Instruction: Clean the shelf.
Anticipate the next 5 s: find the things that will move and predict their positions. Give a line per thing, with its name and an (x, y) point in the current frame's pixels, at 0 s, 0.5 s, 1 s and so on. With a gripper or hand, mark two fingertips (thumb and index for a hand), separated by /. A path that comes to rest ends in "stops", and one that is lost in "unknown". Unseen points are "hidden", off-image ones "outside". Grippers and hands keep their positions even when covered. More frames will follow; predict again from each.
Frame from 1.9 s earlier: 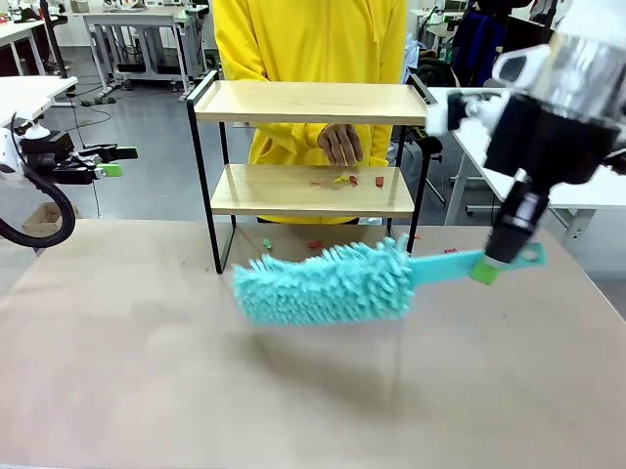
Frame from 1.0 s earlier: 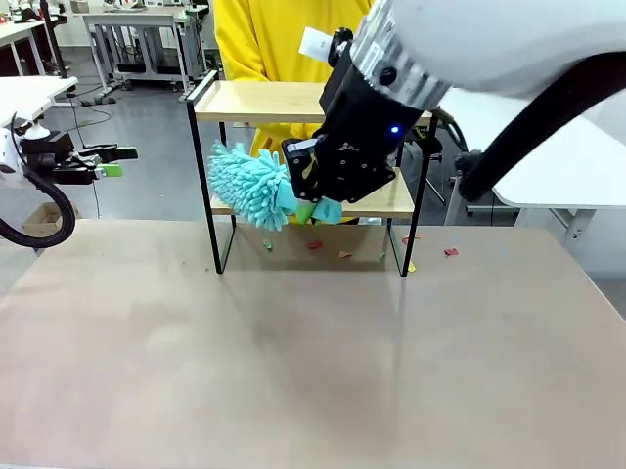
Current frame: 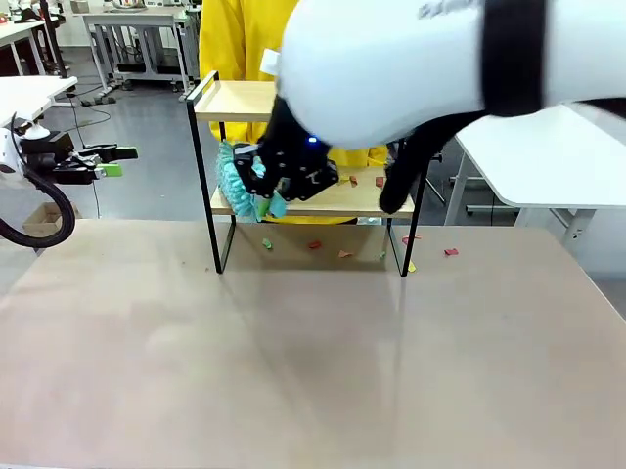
turquoise microfiber duster: (246, 184) (245, 171) (242, 178) (242, 185) (307, 191) (384, 197) (399, 194) (394, 186) (373, 178) (375, 264) (419, 356)
yellow scrap: (341, 179) (341, 179) (341, 179) (341, 179) hidden hidden (417, 252) stops
orange-red scrap: (353, 181) hidden hidden (353, 181) hidden hidden (383, 262) (383, 262) (383, 262) hidden hidden
red scrap: (379, 182) (379, 182) (379, 182) (379, 182) hidden hidden (416, 268) (416, 268) (416, 268) hidden hidden
robot's right gripper: (273, 213)/(264, 212) (251, 195)/(243, 194) (238, 213)/(231, 212) (237, 218)/(229, 218) (309, 230)/(302, 229) (394, 249)/(386, 248) (413, 243)/(404, 242) (415, 239)/(407, 238) (429, 220)/(421, 222) (478, 286)/(474, 291) (596, 371)/(600, 380)

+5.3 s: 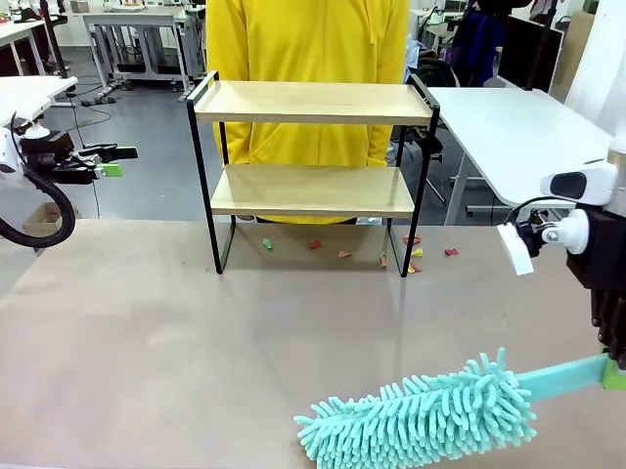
turquoise microfiber duster: (450, 407) (450, 404) (450, 404) (450, 404) (450, 404) (450, 404) (450, 404) (450, 404) (450, 404) (390, 357) (312, 311)
person's hand: outside outside (298, 197)/(291, 212) (296, 209)/(289, 222) (294, 213)/(286, 224) (295, 212)/(287, 223) (297, 217)/(291, 228) (296, 217)/(290, 228) (295, 217)/(288, 229) (294, 218)/(288, 232) outside
robot's right gripper: (609, 380)/(614, 388) (609, 377)/(613, 386) (609, 377)/(613, 386) (609, 377)/(613, 386) (609, 377)/(613, 386) (609, 377)/(613, 386) (609, 377)/(613, 386) (609, 377)/(613, 386) (609, 377)/(613, 386) (545, 356)/(545, 363) (392, 329)/(385, 333)

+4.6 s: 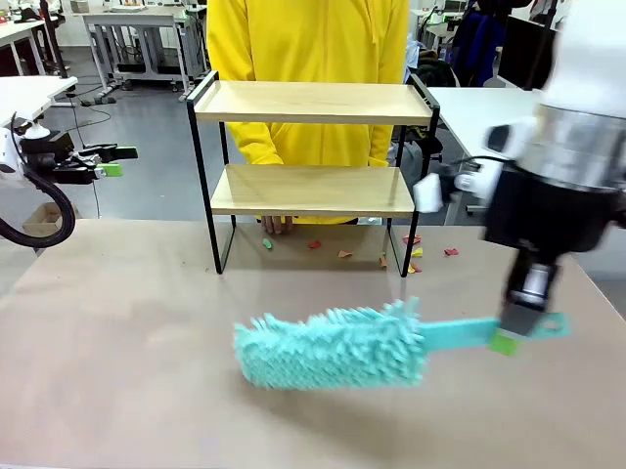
turquoise microfiber duster: (375, 345) (296, 302) (284, 289) (263, 278) (246, 266) (242, 251) (239, 249) (239, 256) (270, 259) (326, 262) (370, 263)
robot's right gripper: (512, 347)/(511, 354) (372, 327)/(365, 330) (344, 319)/(335, 321) (322, 323)/(313, 325) (258, 294)/(250, 294) (242, 276)/(235, 276) (234, 282)/(227, 282) (233, 288)/(226, 288) (261, 295)/(254, 295) (332, 301)/(326, 301) (402, 312)/(395, 312)

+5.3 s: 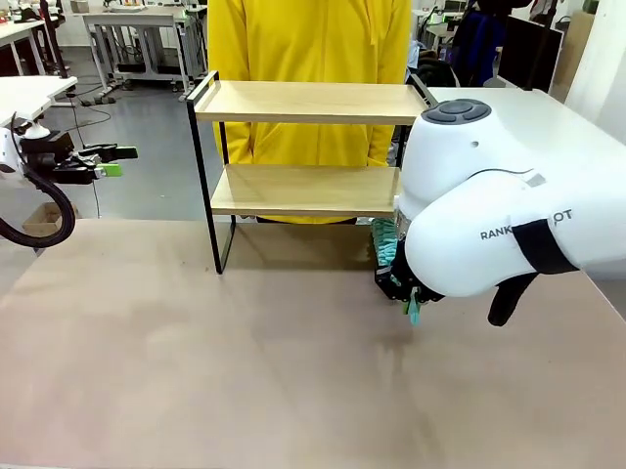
turquoise microfiber duster: (397, 264) (395, 262) (392, 264) (386, 291) (460, 348) (469, 350) (469, 350) (462, 339) (424, 284) (389, 238) (387, 224)
robot's left gripper: (122, 171)/(137, 153) (122, 171)/(137, 153) (122, 171)/(137, 153) (122, 171)/(137, 153) (122, 171)/(137, 153) (122, 171)/(137, 153) (122, 171)/(137, 153) (122, 171)/(137, 153) (123, 191)/(141, 165) (120, 216)/(137, 192) (151, 218)/(164, 198)
robot's right gripper: (412, 311)/(405, 310) (409, 307)/(402, 307) (429, 285)/(421, 286) (477, 312)/(472, 316) (614, 315)/(617, 321) outside outside outside (561, 233)/(565, 239) (521, 199)/(525, 204) (519, 189)/(525, 194)

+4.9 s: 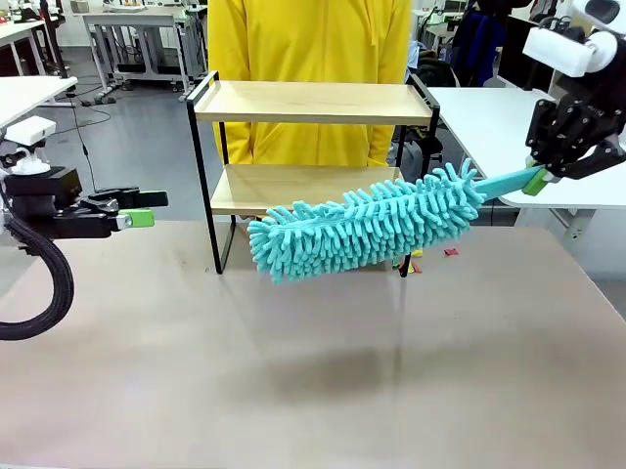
turquoise microfiber duster: (387, 223) (384, 227) (382, 229) (387, 229) (392, 228) (393, 228) (393, 228) (393, 229) (394, 231) (395, 234) (401, 234)
robot's left gripper: (151, 218)/(165, 198) (144, 217)/(157, 197) (162, 217)/(173, 197) (218, 236)/(226, 213) (252, 254)/(256, 227) (262, 259)/(271, 229) (297, 265)/(299, 234) (319, 253)/(320, 236) (322, 255)/(324, 241) (321, 249)/(322, 243) (321, 250)/(321, 244)
robot's right gripper: (519, 188)/(524, 193) (516, 191)/(522, 196) (510, 205)/(515, 210) (515, 217)/(519, 222) (513, 218)/(517, 223) (514, 218)/(517, 223) (514, 219)/(517, 223) (514, 219)/(518, 223) (514, 219)/(518, 223) (512, 218)/(521, 227) (517, 194)/(539, 213)

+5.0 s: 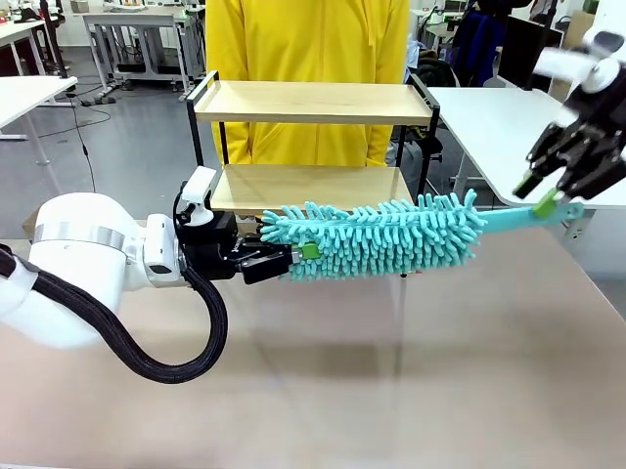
turquoise microfiber duster: (401, 234) (403, 238) (363, 186) (294, 96) (217, 27) (104, 39) (83, 88) (100, 121) (100, 128) stops
person's hand: outside outside outside outside outside outside outside outside outside (140, 104)/(161, 139) (152, 110)/(167, 128)
robot's left gripper: (321, 250)/(321, 244) (321, 250)/(322, 244) (321, 250)/(322, 244) (284, 187)/(284, 182) (139, 25)/(136, 25) outside (47, 96)/(38, 97) (72, 130)/(63, 131) stops
robot's right gripper: (517, 194)/(539, 213) (580, 107)/(619, 119) (597, 96)/outside stops

